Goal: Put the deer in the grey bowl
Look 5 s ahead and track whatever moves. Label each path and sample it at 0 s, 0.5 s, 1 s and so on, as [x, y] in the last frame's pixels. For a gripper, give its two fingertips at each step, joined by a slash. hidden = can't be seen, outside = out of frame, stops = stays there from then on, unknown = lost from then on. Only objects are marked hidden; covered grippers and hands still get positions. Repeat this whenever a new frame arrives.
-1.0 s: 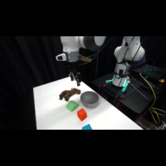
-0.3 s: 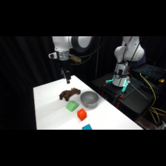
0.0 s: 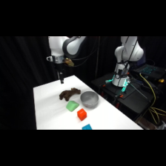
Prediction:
brown plush deer: [69, 94] [69, 94] [69, 94] [70, 94] [70, 93] [72, 88] [77, 82] [82, 75] [87, 85] [88, 95] [86, 98]
robot gripper: [62, 83]/[60, 79] [64, 88]/[63, 84] [67, 93]/[66, 88] [69, 94]/[68, 91] [69, 94]/[69, 91] [73, 89]/[72, 87] [78, 83]/[77, 81] [83, 76]/[82, 75] [88, 86]/[87, 84] [90, 96]/[88, 93] [89, 99]/[85, 94]

